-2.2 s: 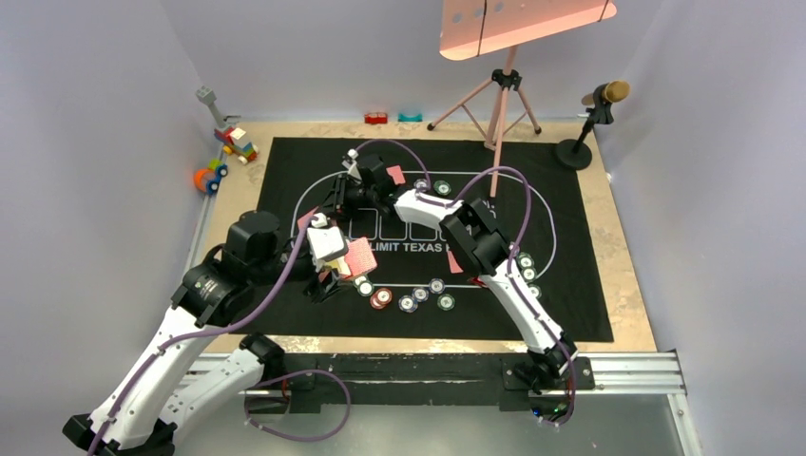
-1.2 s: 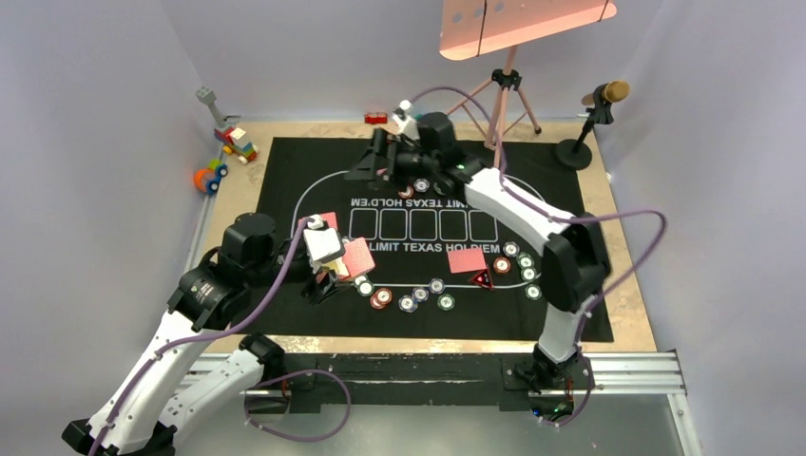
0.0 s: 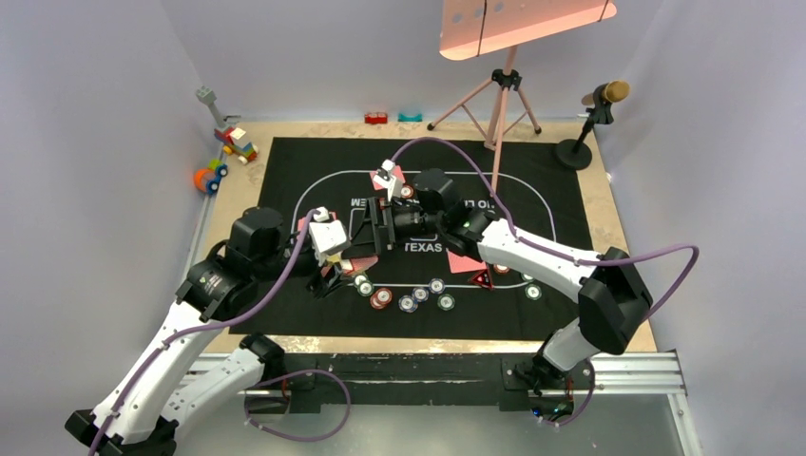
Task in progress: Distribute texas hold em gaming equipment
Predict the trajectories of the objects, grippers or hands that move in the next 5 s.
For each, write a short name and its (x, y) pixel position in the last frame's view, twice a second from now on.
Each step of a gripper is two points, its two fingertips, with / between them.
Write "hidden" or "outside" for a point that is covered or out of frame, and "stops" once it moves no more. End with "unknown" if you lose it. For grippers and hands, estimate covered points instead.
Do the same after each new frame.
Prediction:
red-backed playing card: (360, 256) (360, 253) (365, 250) (371, 246) (381, 223) (388, 197) (385, 183) stops
robot's right gripper: (342, 256)/(358, 254) (349, 257)/(357, 256) (360, 252)/(366, 252) (375, 240)/(377, 240) (392, 222)/(392, 222) (392, 178)/(393, 178) (376, 161)/(377, 161) (380, 168)/(389, 173) (384, 140)/(407, 148) (380, 199)/(398, 199) (351, 248)/(368, 243)

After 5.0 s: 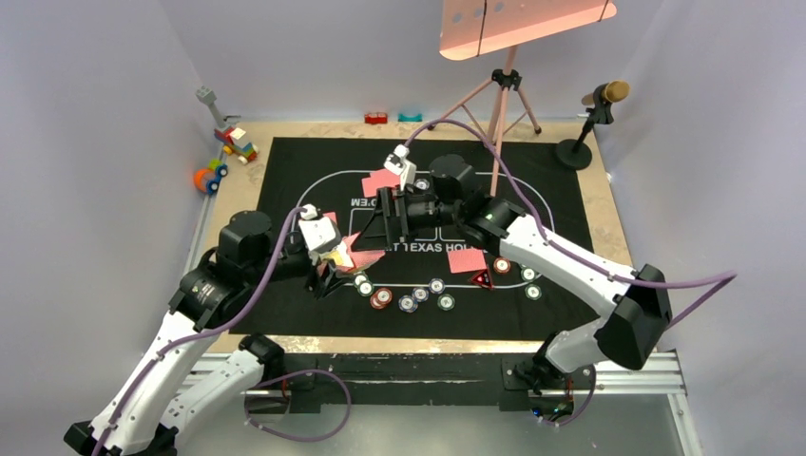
red-backed playing card: (364, 252) (361, 249) (364, 246) (366, 243) (396, 245) (426, 247) (457, 249) (466, 255) stops
robot's right gripper: (352, 246)/(369, 241) (348, 254)/(360, 252) (359, 250)/(367, 249) (369, 241)/(371, 241) (388, 228)/(389, 228) (427, 213)/(427, 213) (455, 246)/(455, 246) (471, 249)/(480, 252) (473, 226)/(498, 235) (390, 229)/(408, 226) (347, 249)/(364, 245)

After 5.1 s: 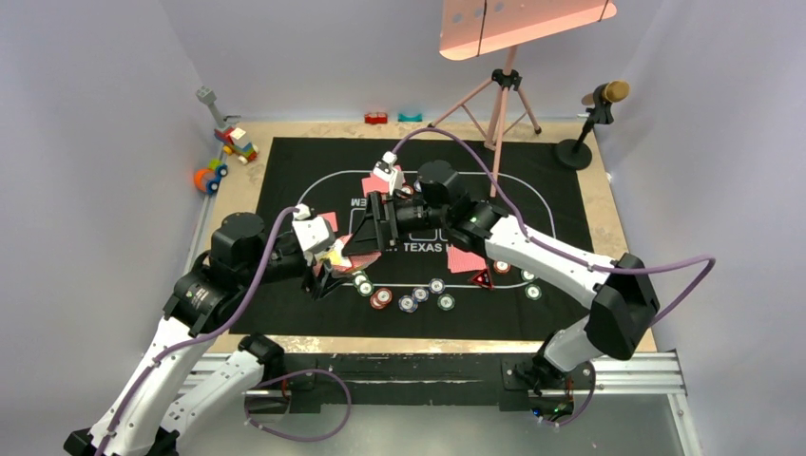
deck of red-backed cards: (359, 251) (358, 251) (357, 252) (356, 252) (355, 253) (353, 254) (351, 260) stops
red-backed face card: (360, 249) (364, 246) (367, 242) (372, 239) (382, 232) (395, 207) (397, 178) hidden (387, 217) (383, 225) (383, 225)
robot's right gripper: (343, 251)/(359, 249) (347, 253)/(354, 252) (359, 240)/(363, 240) (377, 231)/(383, 231) (394, 215)/(394, 215) (409, 190)/(409, 190) (391, 179)/(391, 179) (391, 191)/(391, 191) (381, 215)/(381, 215) (370, 230)/(370, 230) (358, 241)/(377, 223)

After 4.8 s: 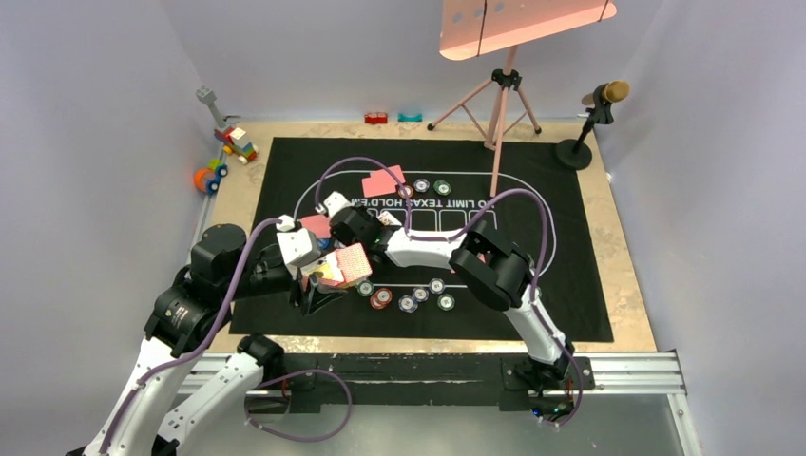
red-backed number card: (351, 263) (352, 263) (354, 262) (357, 260) (358, 258) (358, 257) (365, 254) (373, 250) (387, 231) (405, 201) (416, 184)
robot's right gripper: (358, 237)/(371, 224) (361, 224)/(388, 206) (378, 206)/(402, 201) (358, 243)/(370, 241) (347, 257)/(356, 258) (352, 256)/(354, 256) (362, 254)/(365, 254) (377, 248)/(380, 248) (389, 230)/(389, 230) (403, 190)/(403, 190) (421, 192)/(421, 192)

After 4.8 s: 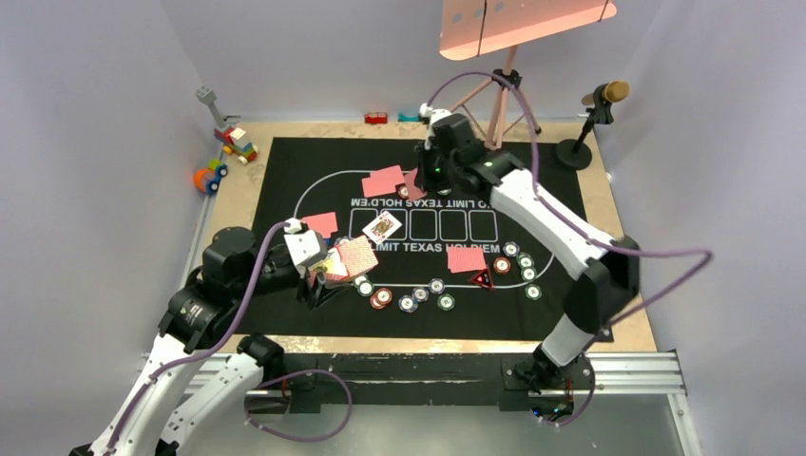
red-backed number card: (416, 184) hidden hidden (397, 223) hidden hidden hidden (394, 228) hidden hidden hidden
robot's right gripper: (417, 182)/(417, 182) (406, 195)/(406, 195) (399, 204)/(399, 204) (393, 223)/(393, 223) (381, 230)/(385, 226) (372, 240)/(388, 224) (374, 244)/(394, 229) (369, 193)/(395, 182) (364, 243)/(377, 236) (349, 256)/(362, 250) (349, 255)/(355, 254)

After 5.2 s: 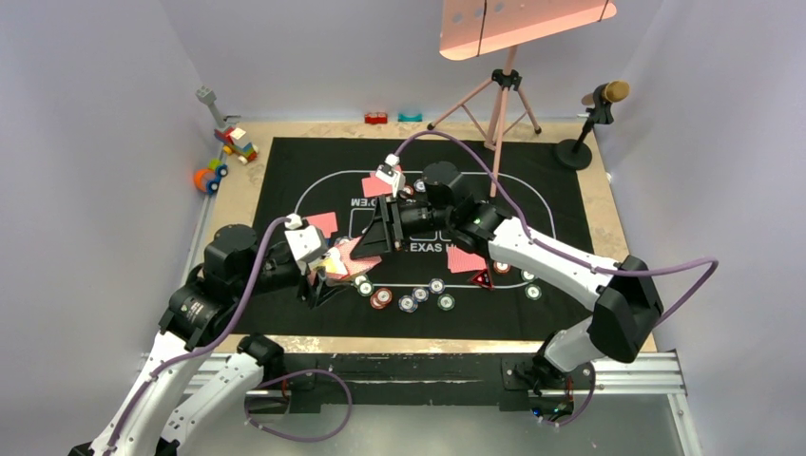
red-backed playing card: (360, 256) (373, 241) (385, 227) (404, 213) (431, 194) hidden hidden hidden hidden hidden hidden
robot's right gripper: (352, 254)/(357, 254) (365, 245)/(368, 245) (379, 232)/(380, 232) (398, 202)/(398, 202) (431, 189)/(431, 189) (417, 210)/(417, 210) (411, 215)/(411, 215) (394, 228)/(398, 225) (386, 233)/(393, 228) (389, 233)/(401, 225) (388, 241)/(414, 225)

